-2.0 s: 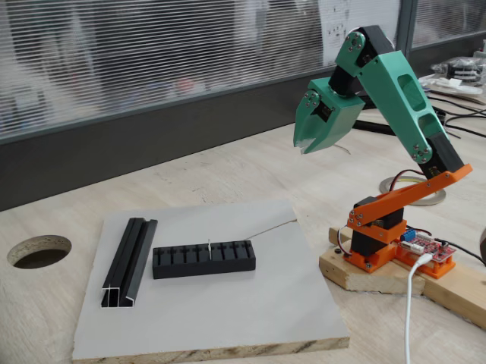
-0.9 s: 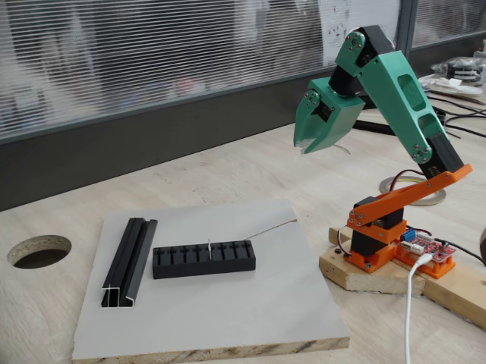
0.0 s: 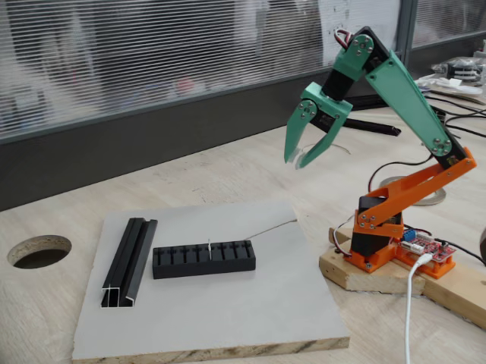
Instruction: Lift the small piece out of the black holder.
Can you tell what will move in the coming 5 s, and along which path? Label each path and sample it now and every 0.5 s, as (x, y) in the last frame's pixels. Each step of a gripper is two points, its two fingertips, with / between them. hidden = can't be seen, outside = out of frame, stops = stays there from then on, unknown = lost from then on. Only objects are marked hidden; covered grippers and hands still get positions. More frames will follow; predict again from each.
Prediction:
gripper: (312, 180)/(304, 176) (297, 191)/(288, 187) (245, 218)/(236, 215) (247, 239)/(238, 239) (220, 248)/(209, 246) (221, 251)/(189, 247) (248, 244)/(203, 246) (238, 256)/(193, 258) (238, 269)/(194, 271) (235, 274)/(190, 276) (230, 272)/(184, 275)

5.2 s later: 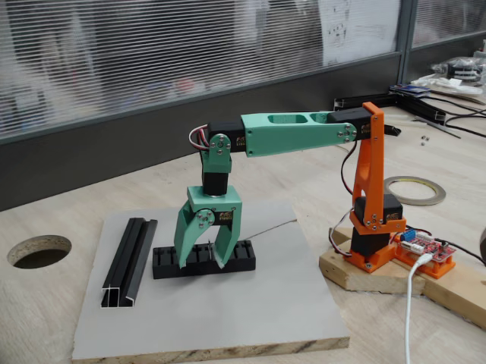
small thin metal piece: (210, 251) (210, 251) (210, 251) (210, 251) (210, 251) (210, 251) (211, 251) (211, 243) (207, 219) (208, 176) (215, 149)
gripper: (226, 270)/(180, 271) (226, 270)/(180, 271) (225, 265)/(180, 264) (227, 270)/(183, 271) (228, 269)/(183, 271) (229, 275)/(206, 276) (228, 274)/(221, 274) (226, 267)/(220, 267) (218, 245)/(212, 244) (217, 192)/(211, 189) (223, 171)/(217, 167)

